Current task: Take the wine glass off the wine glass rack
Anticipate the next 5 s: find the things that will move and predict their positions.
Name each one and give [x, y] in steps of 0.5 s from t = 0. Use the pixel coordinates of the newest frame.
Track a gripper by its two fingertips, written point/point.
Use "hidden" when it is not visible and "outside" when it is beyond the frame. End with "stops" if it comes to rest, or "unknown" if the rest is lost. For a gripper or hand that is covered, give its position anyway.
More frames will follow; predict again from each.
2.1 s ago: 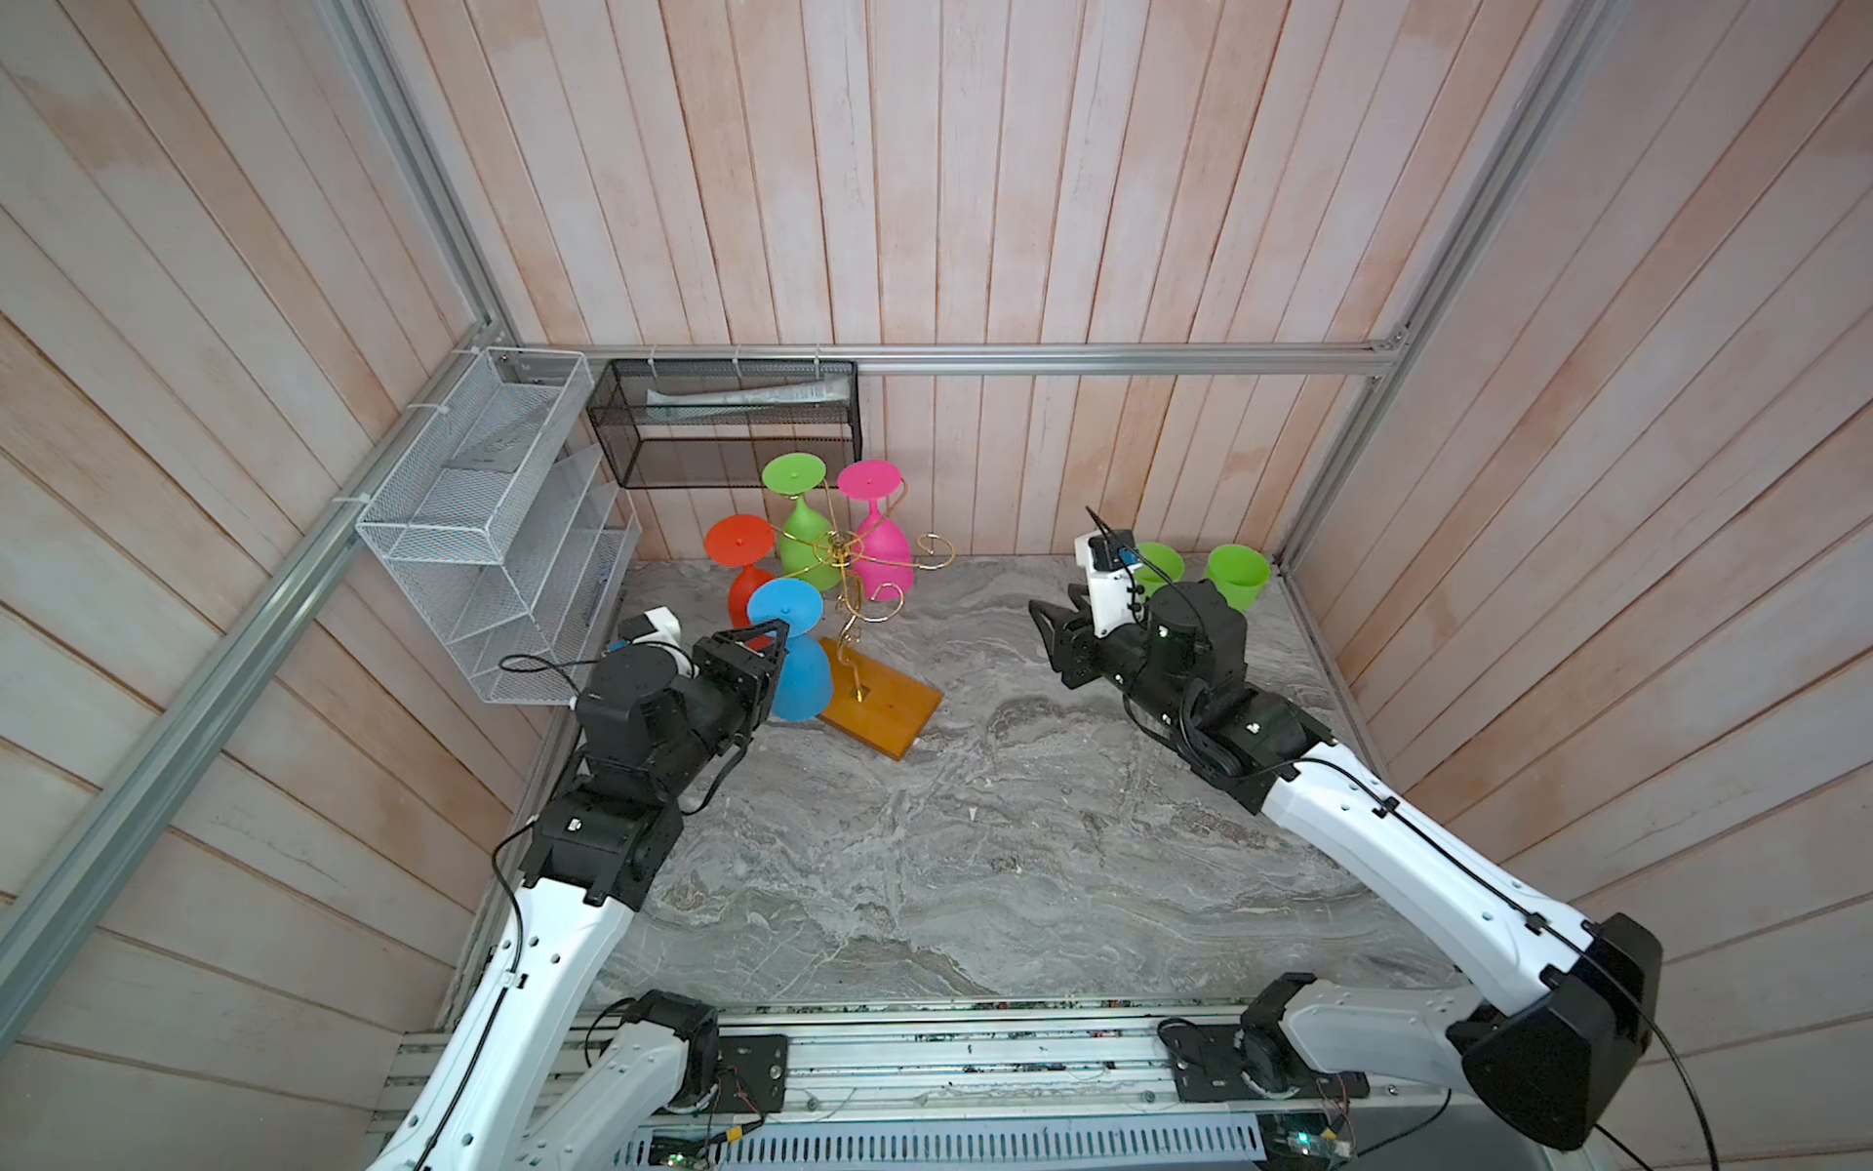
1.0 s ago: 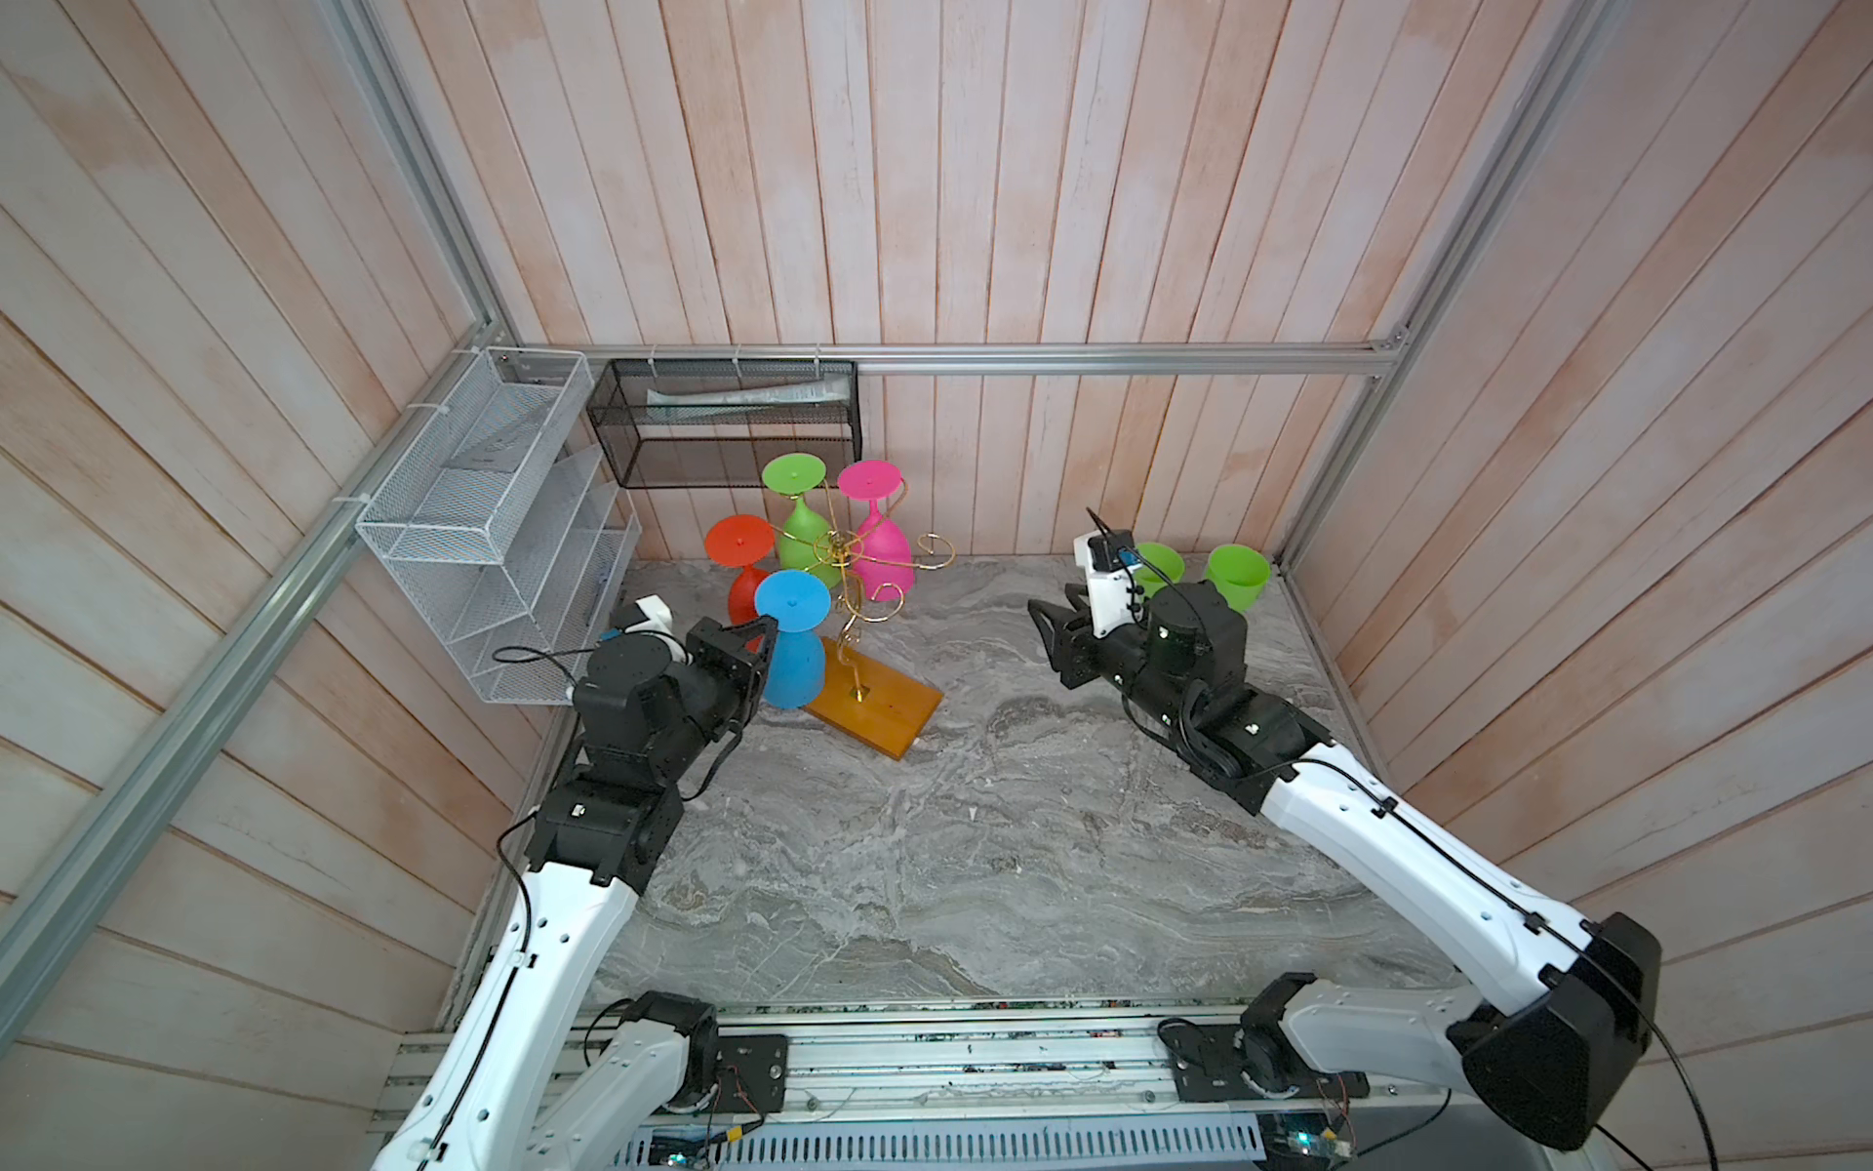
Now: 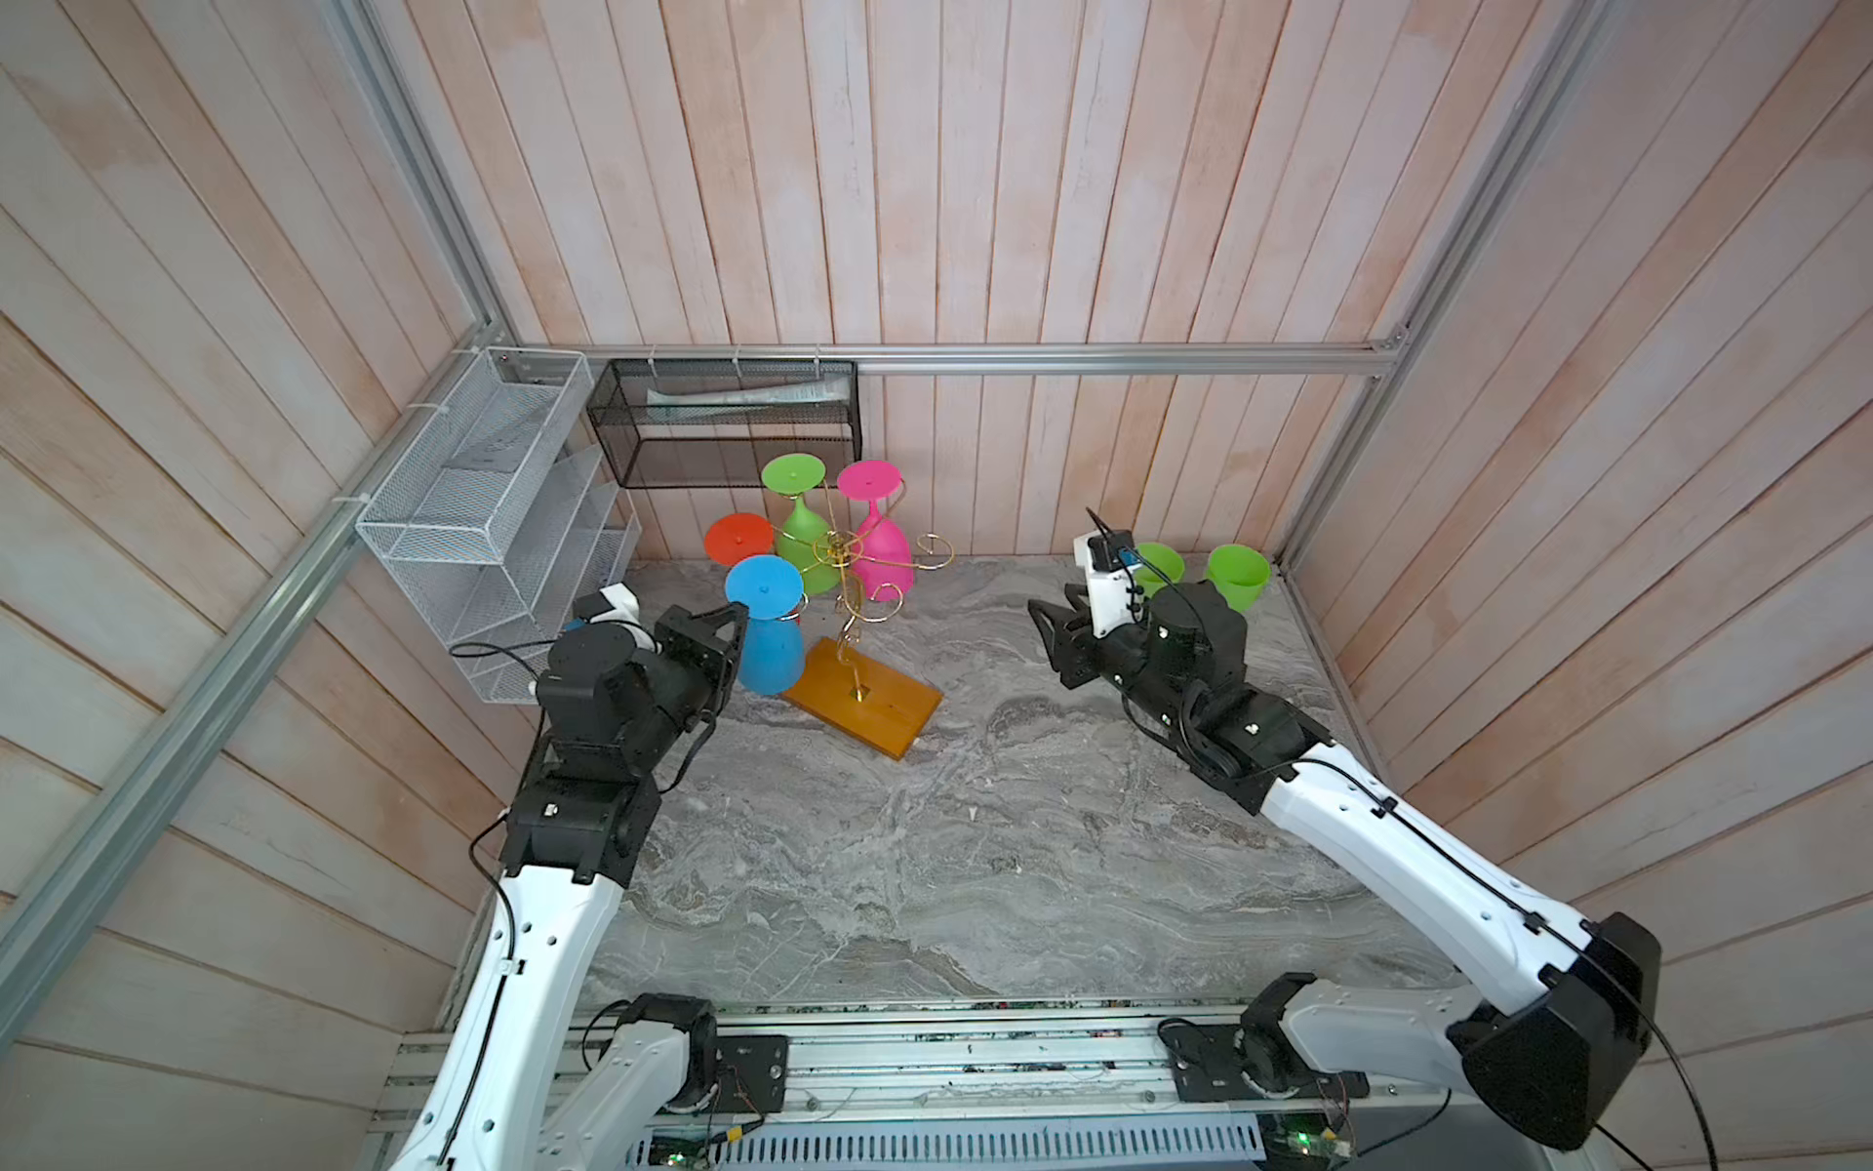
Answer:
blue wine glass: [767, 626] [781, 615] [811, 612] [825, 615] [866, 685] [1023, 747] [1099, 700] [1095, 651] [1095, 635] stops
robot's left gripper: [742, 608]/[742, 607] [761, 592]/[761, 591] [786, 591]/[786, 591] [796, 601]/[796, 600] [836, 681]/[836, 681] [1020, 790]/[1021, 791] [1110, 783]/[1110, 784] [1113, 755]/[1113, 756] [1103, 731]/[1104, 731] stops
robot's right gripper: [1031, 604]/[1063, 590] [1031, 604]/[1063, 591] [1031, 605]/[1063, 592] [1032, 612]/[1064, 600] [1058, 637]/[1094, 632] [1199, 645]/[1233, 662] [1259, 604]/[1289, 630] [1239, 616]/[1265, 639] [1176, 654]/[1200, 676] [1130, 686]/[1148, 707] [1131, 682]/[1132, 683]

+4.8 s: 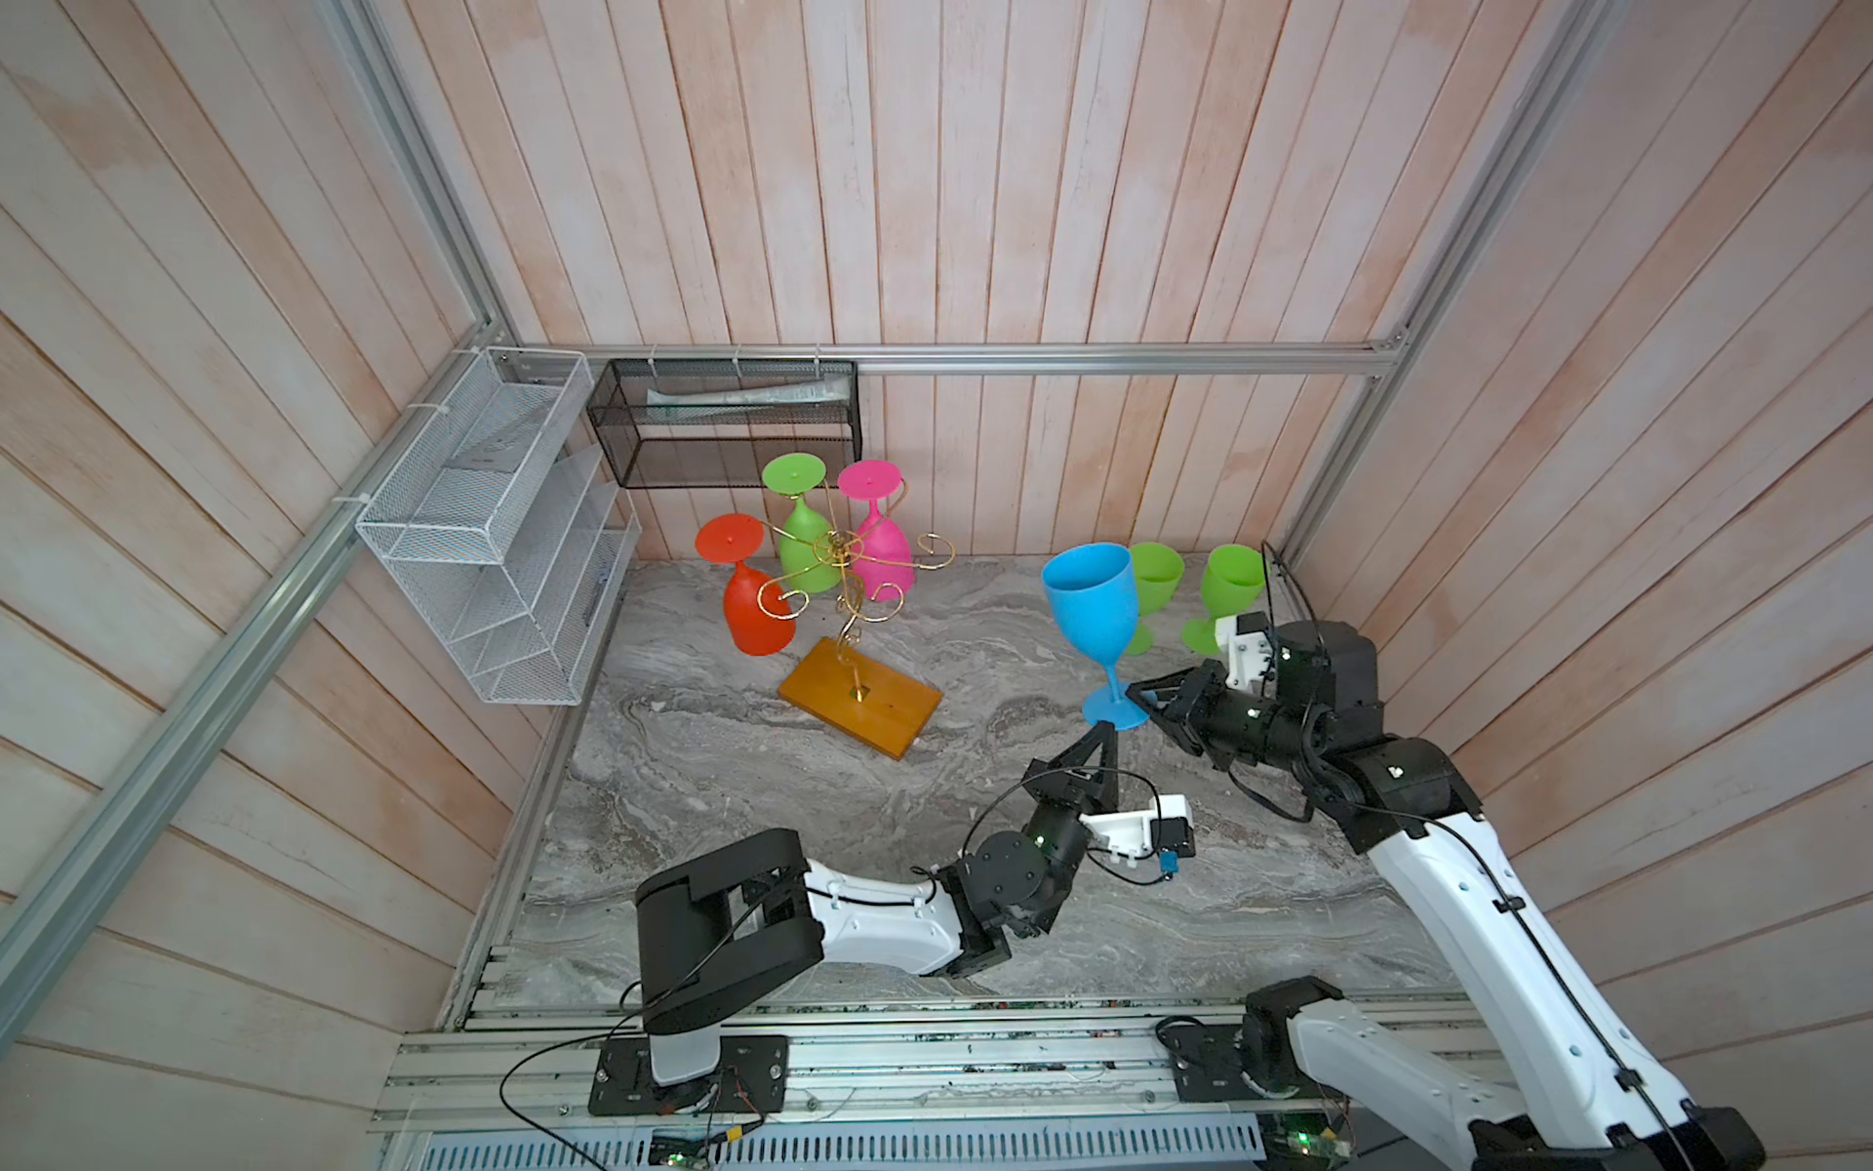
blue wine glass: [1097, 621] [1074, 644] [1130, 629] [1150, 621] [1153, 621] [1122, 585] [1055, 612] [1040, 634] stops
robot's left gripper: [1109, 724]/[1109, 724] [1097, 707]/[1116, 737] [1098, 651]/[1153, 730] [1104, 609]/[1150, 690] [1152, 636]/[1157, 645] [1137, 555]/[1138, 556] [1074, 630]/[1075, 630] [1063, 657]/[1064, 657] [1047, 636]/[1071, 655] [1049, 612]/[1086, 642] [1062, 579]/[1109, 617]
robot's right gripper: [1131, 690]/[1137, 696] [1141, 686]/[1142, 687] [1196, 670]/[1196, 671] [1218, 653]/[1219, 654] [1220, 652]/[1220, 653] [1253, 601]/[1286, 623] [1270, 576]/[1310, 600] [1259, 588]/[1299, 613] [1245, 593]/[1285, 617] stops

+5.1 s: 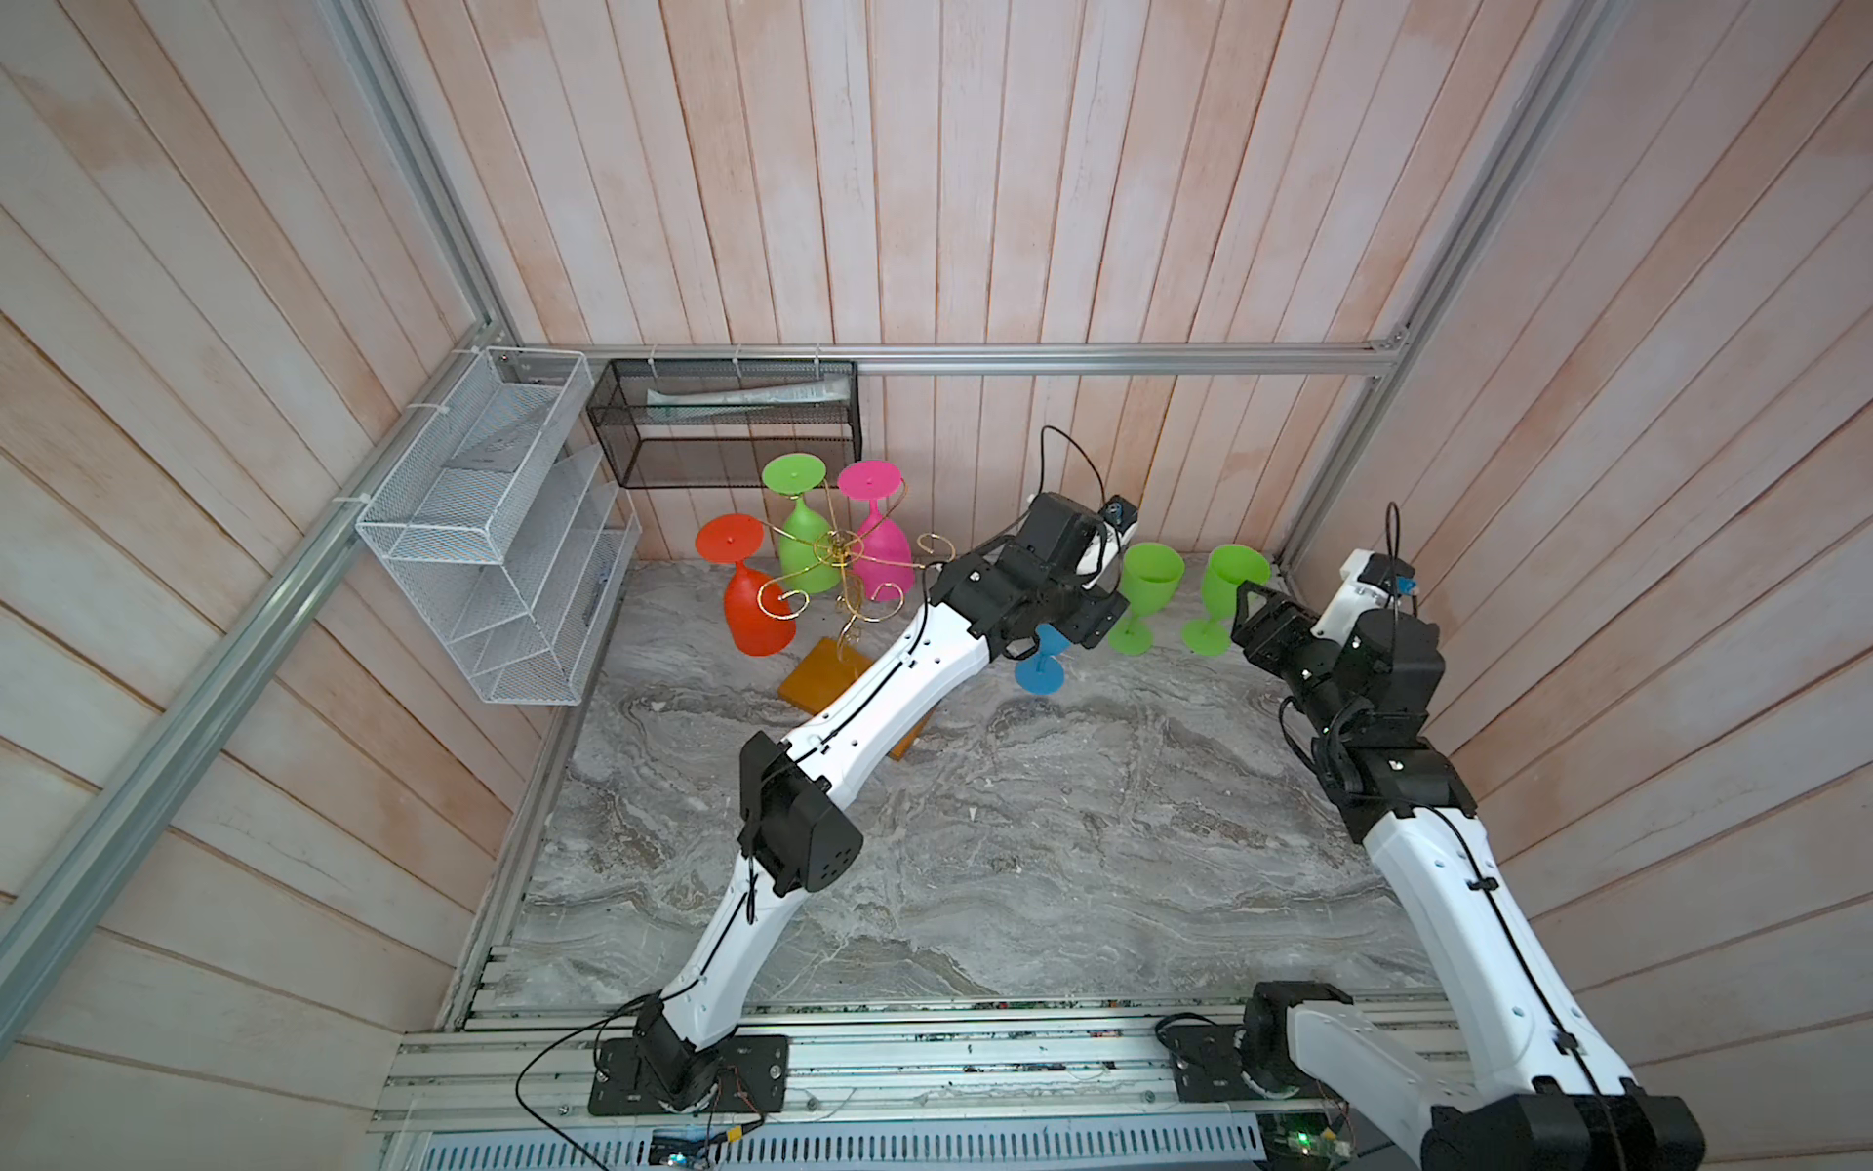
red wine glass: [746, 585] [746, 585] [746, 585] [746, 585] [746, 585] [746, 585] [745, 586] [738, 590] [728, 590] [727, 560] [739, 549]
robot's left gripper: [1068, 566]/[1117, 606] [1068, 490]/[1133, 535] [727, 459]/[803, 456] [658, 583]/[693, 550] [692, 559]/[704, 531] [694, 553]/[704, 527] [701, 555]/[710, 535] [719, 547]/[723, 538] [715, 541]/[718, 534] [712, 531]/[713, 530] [733, 518]/[734, 517]
robot's right gripper: [1245, 585]/[1287, 609] [1218, 583]/[1262, 603] [1039, 602]/[1088, 591] [984, 637]/[1031, 617] stops

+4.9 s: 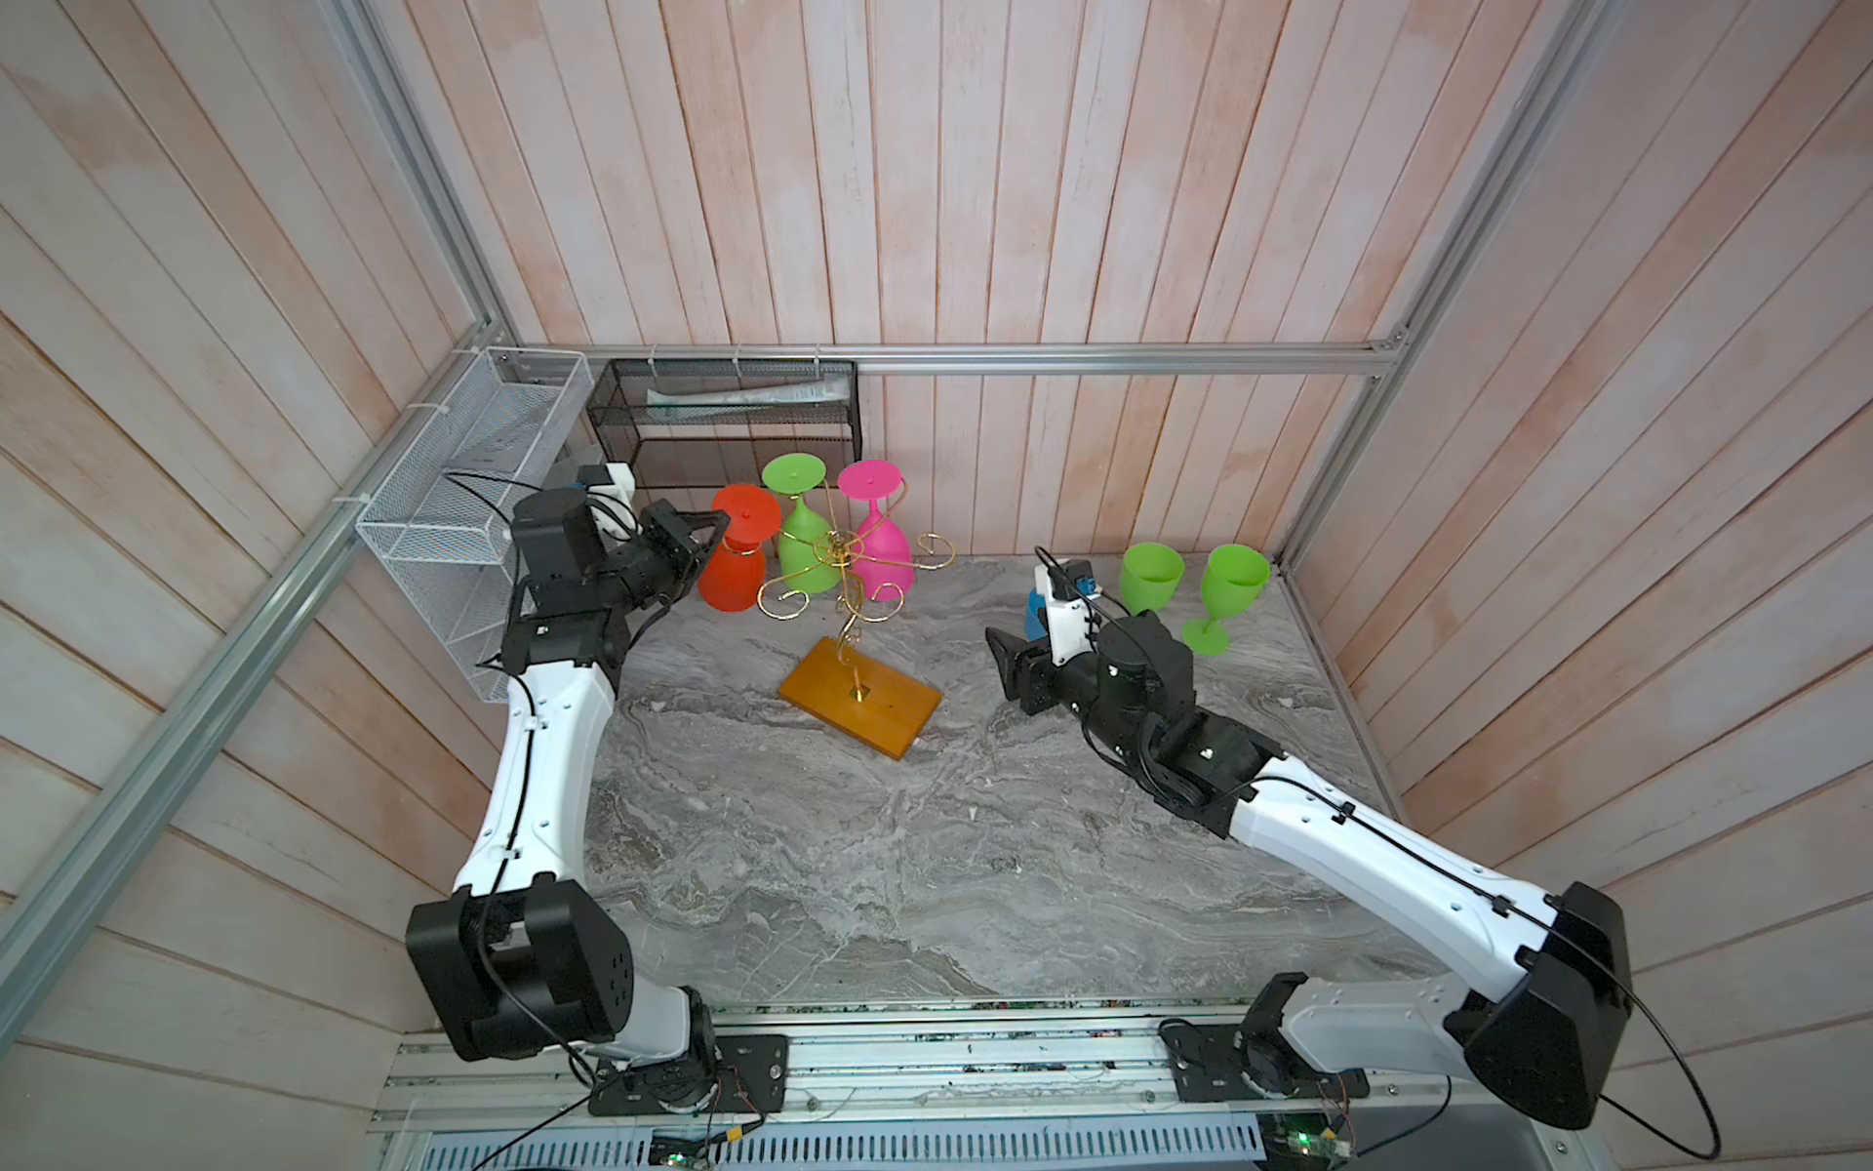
red wine glass: [737, 547] [751, 556] [759, 570] [743, 589] [710, 580] [806, 526] [1010, 536] [1039, 534] [1073, 540] [1092, 544] [1095, 559]
robot's left gripper: [726, 518]/[727, 517] [754, 515]/[755, 515] [750, 549]/[750, 548] [731, 566]/[732, 566] [705, 568]/[706, 567] [825, 538]/[826, 538] [1055, 625]/[1056, 627] [1092, 636]/[1094, 637] [1116, 641]/[1116, 642] [1129, 645]/[1130, 647] [1135, 653]/[1136, 654]
robot's right gripper: [989, 631]/[1037, 613] [991, 630]/[1039, 613] [996, 626]/[1045, 609] [998, 628]/[1047, 611] [999, 633]/[1047, 617] [1062, 604]/[1105, 605] [1182, 587]/[1214, 608] [1203, 585]/[1217, 614] [1172, 601]/[1179, 631] [1153, 615]/[1160, 639] [1150, 627]/[1151, 628]

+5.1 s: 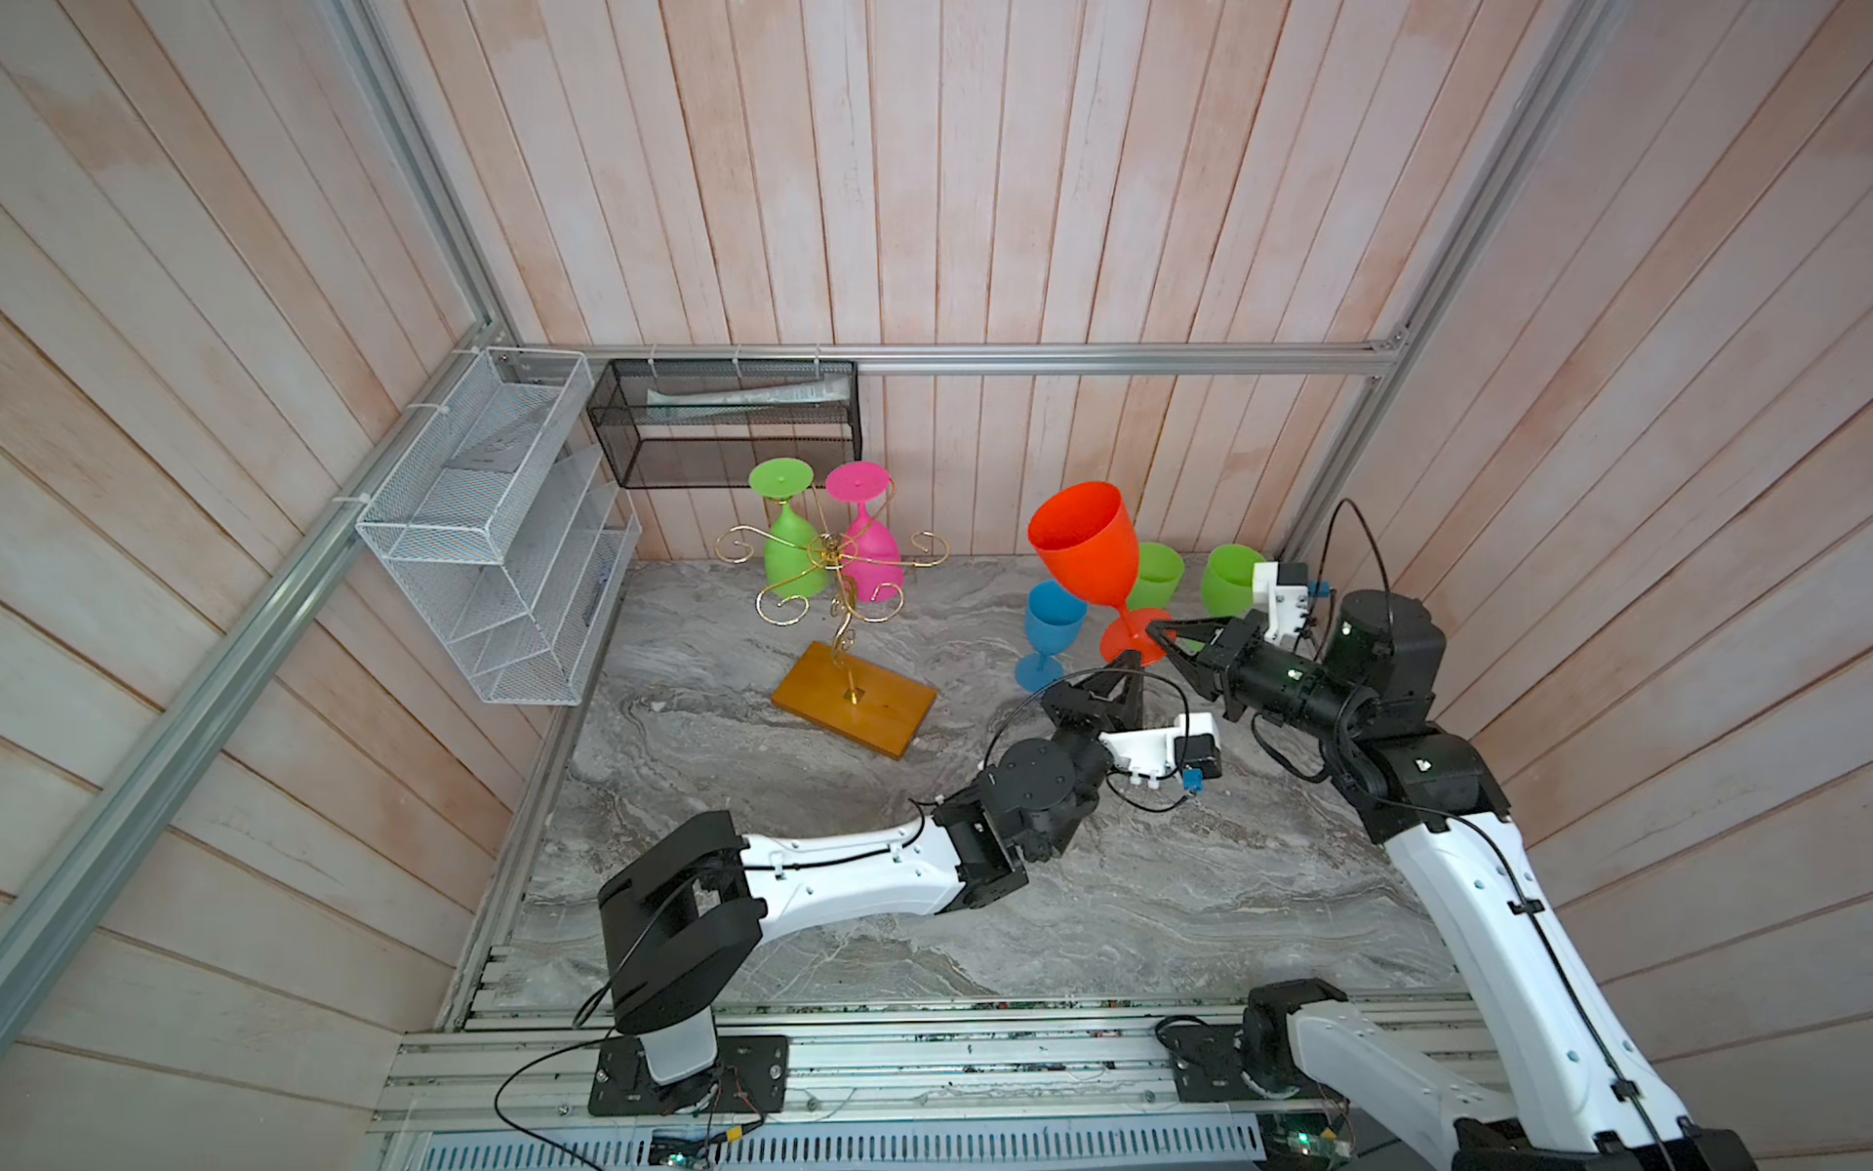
red wine glass: [1095, 562] [1105, 564] [1129, 547] [1135, 557] [1133, 570] [1107, 610] [1080, 651] [1054, 696] [1044, 725] [1057, 698] [1059, 703]
robot's left gripper: [1136, 653]/[1136, 654] [1112, 623]/[1140, 667] [1022, 576]/[1084, 641] [1061, 544]/[1102, 617] [1110, 576]/[1133, 625] [1129, 588]/[1131, 590] [1092, 617]/[1093, 618] [1078, 718]/[1078, 719] [1080, 725]/[1081, 725] [1101, 700]/[1101, 701] [1097, 706]/[1098, 706]
robot's right gripper: [1151, 627]/[1152, 629] [1165, 624]/[1165, 625] [1194, 595]/[1195, 596] [1198, 600]/[1199, 600] [1194, 608]/[1195, 609] [1196, 611]/[1197, 612] [1206, 605]/[1227, 619] [1208, 586]/[1244, 605] stops

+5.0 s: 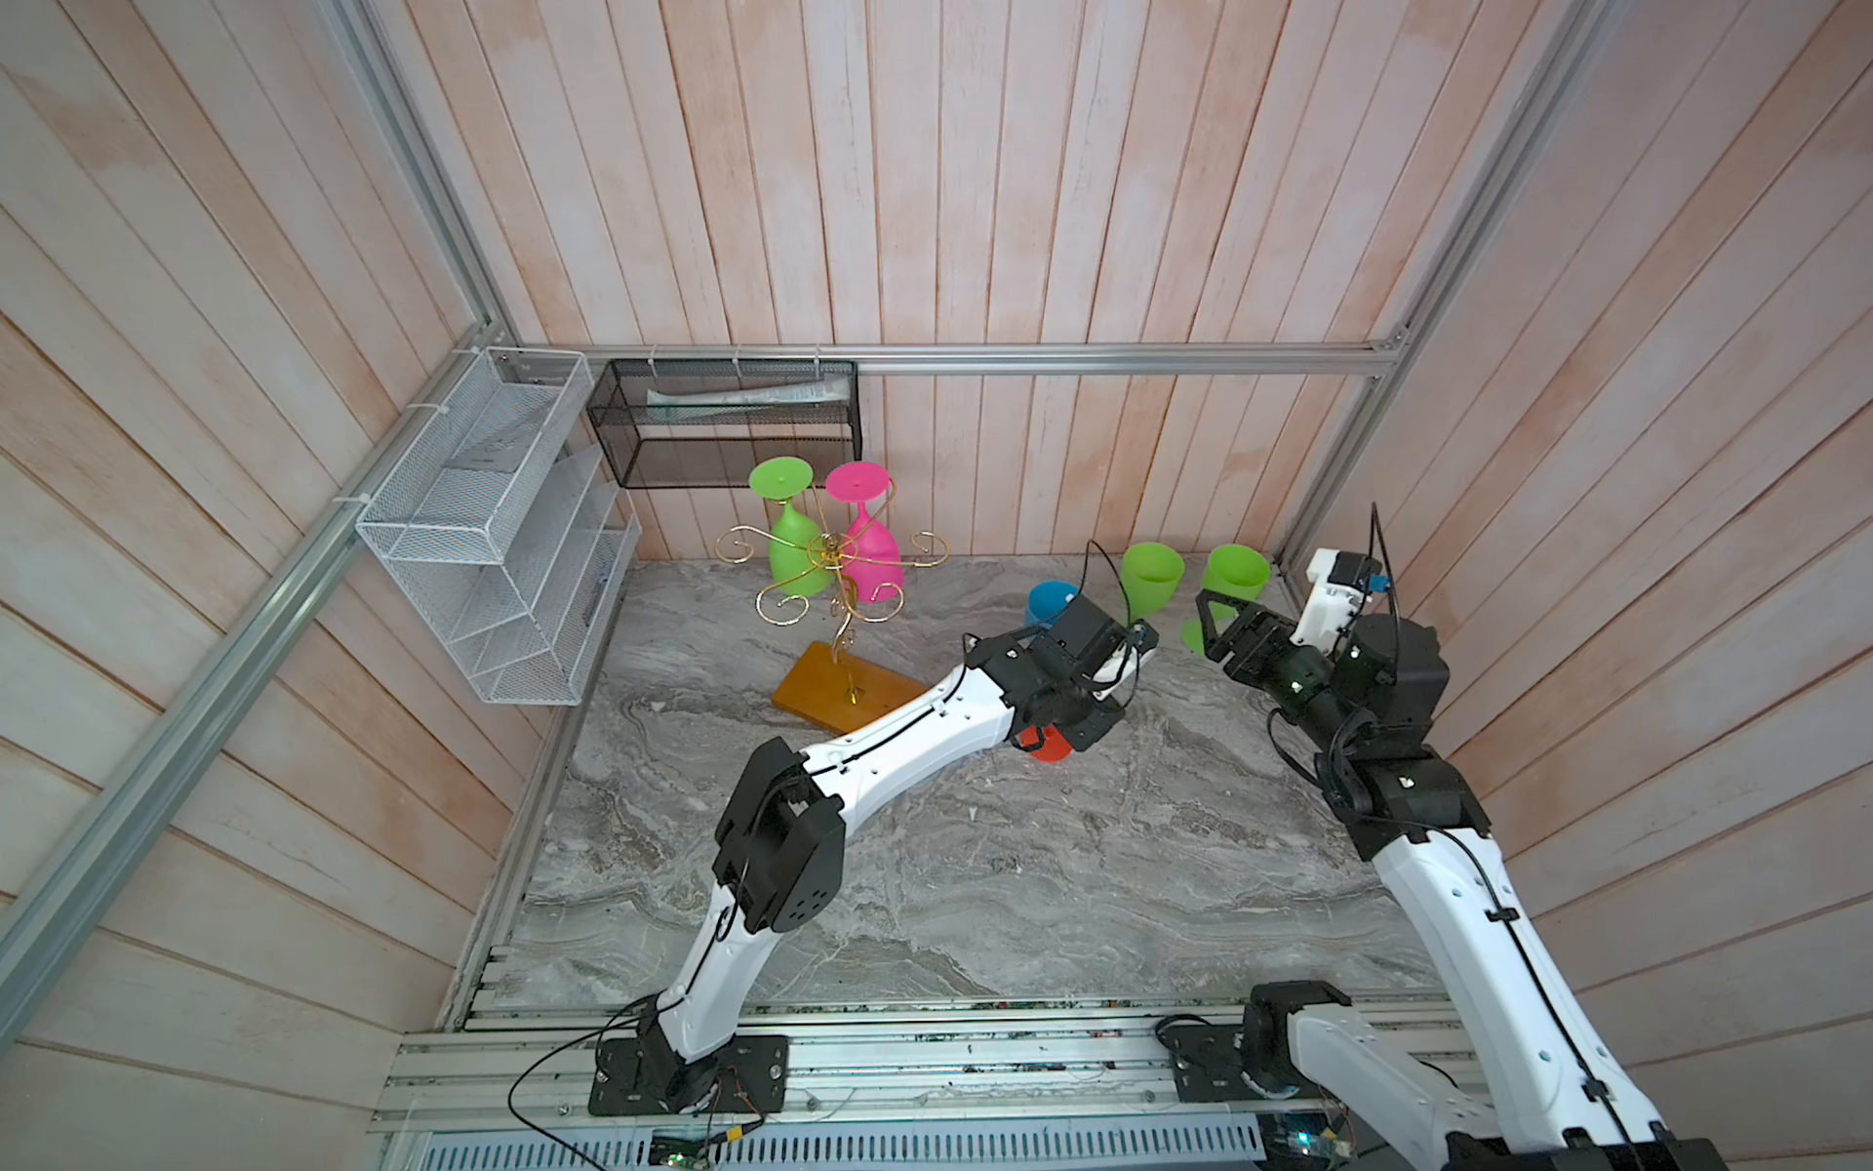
robot's left gripper: [1097, 706]/[1098, 706] [1092, 691]/[1110, 711] [1091, 648]/[1130, 692] [1021, 537]/[1085, 578] [775, 485]/[843, 479] [709, 498]/[749, 471] [731, 460]/[761, 441] [745, 474]/[771, 456] [754, 472]/[770, 461] [762, 470]/[768, 465] [767, 460]/[768, 460]
robot's right gripper: [1203, 594]/[1244, 612] [1203, 594]/[1244, 612] [1203, 594]/[1246, 612] [1170, 583]/[1218, 596] [1043, 587]/[1091, 586] [1002, 607]/[1049, 601] stops

